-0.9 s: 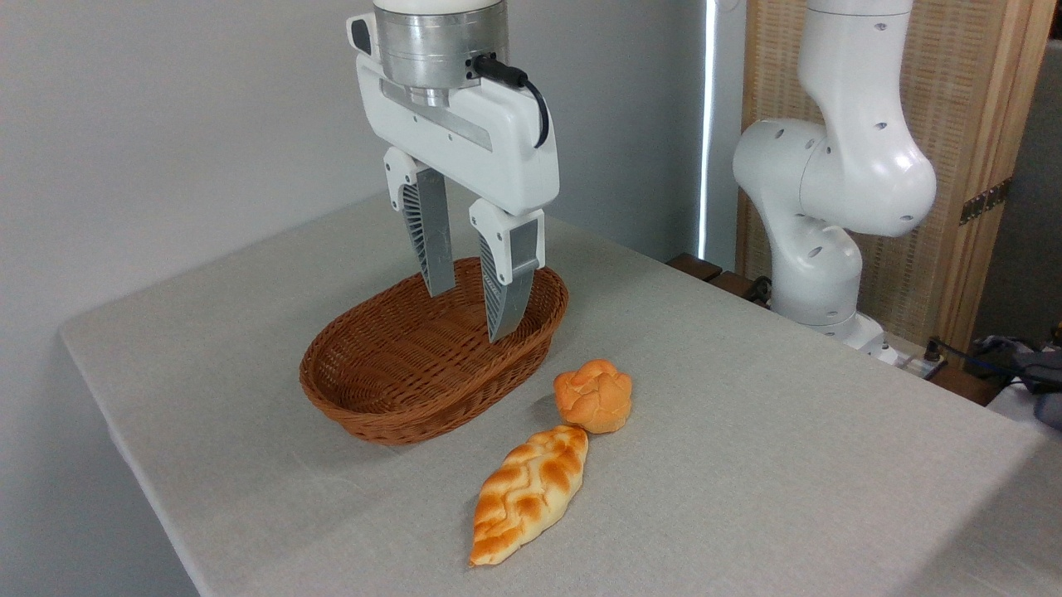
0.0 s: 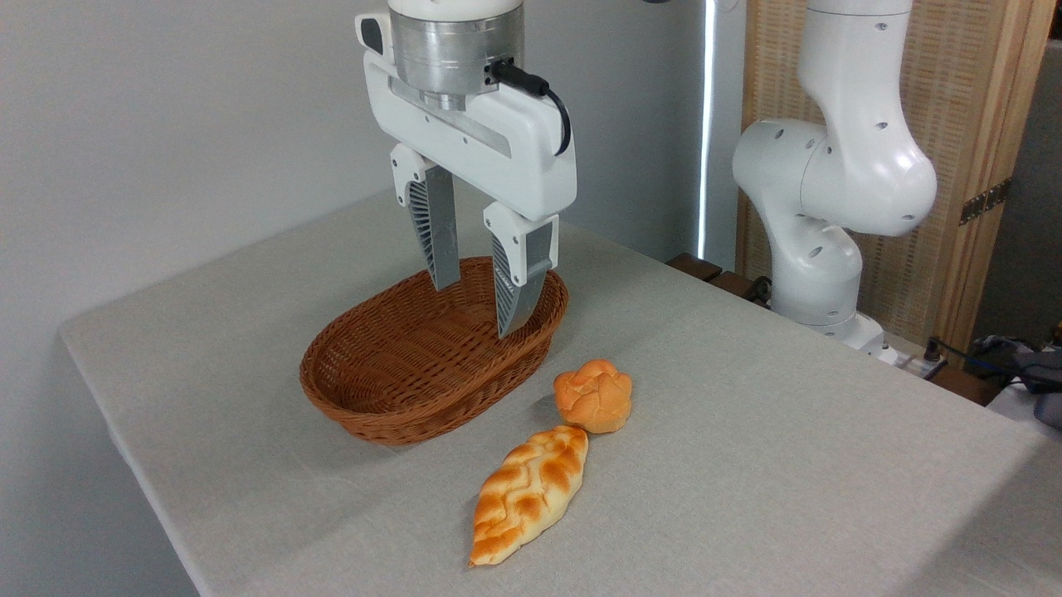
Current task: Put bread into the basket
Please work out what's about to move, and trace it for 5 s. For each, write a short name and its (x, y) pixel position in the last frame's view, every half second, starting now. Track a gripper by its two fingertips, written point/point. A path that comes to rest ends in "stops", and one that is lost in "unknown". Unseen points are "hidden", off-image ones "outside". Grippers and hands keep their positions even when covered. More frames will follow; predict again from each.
robot gripper: (446, 289)/(506, 337) (446, 286)/(509, 334) (450, 319)/(518, 364) (468, 405)/(543, 449) (484, 474)/(556, 519) (489, 488)/(554, 529) (488, 489)/(553, 531) (475, 483)/(543, 527) (479, 489)/(544, 531) (484, 495)/(546, 535) (481, 496)/(532, 529)

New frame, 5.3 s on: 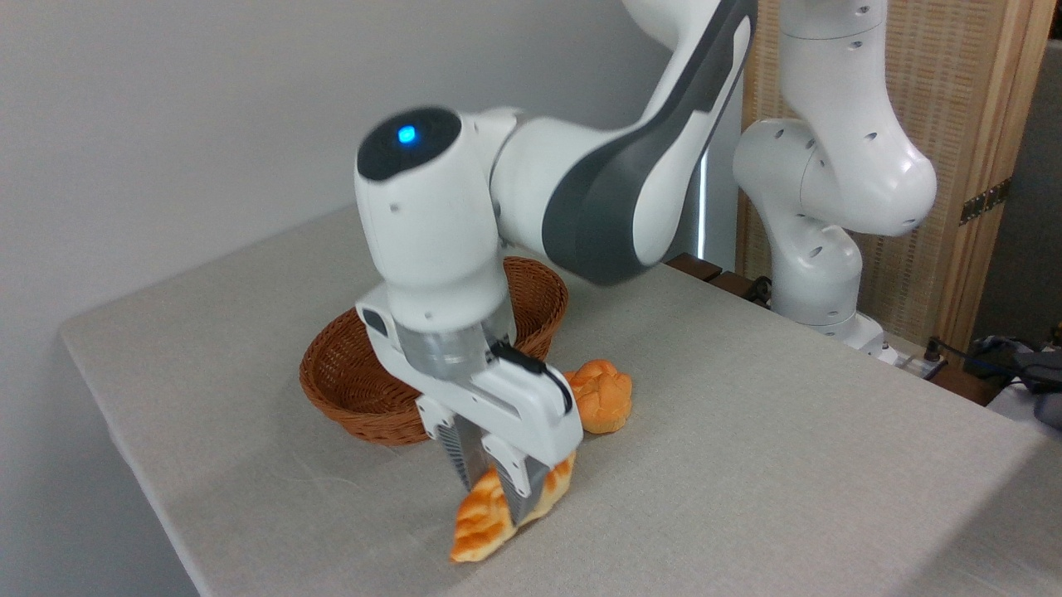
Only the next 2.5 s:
long braided bread: (514, 494) (440, 421) (443, 393) (446, 365) (445, 348) (445, 348)
robot gripper: (478, 496)/(521, 524) (403, 413)/(445, 444) (402, 356)/(441, 389) (400, 298)/(436, 333) (400, 292)/(446, 332) (441, 289)/(500, 333)

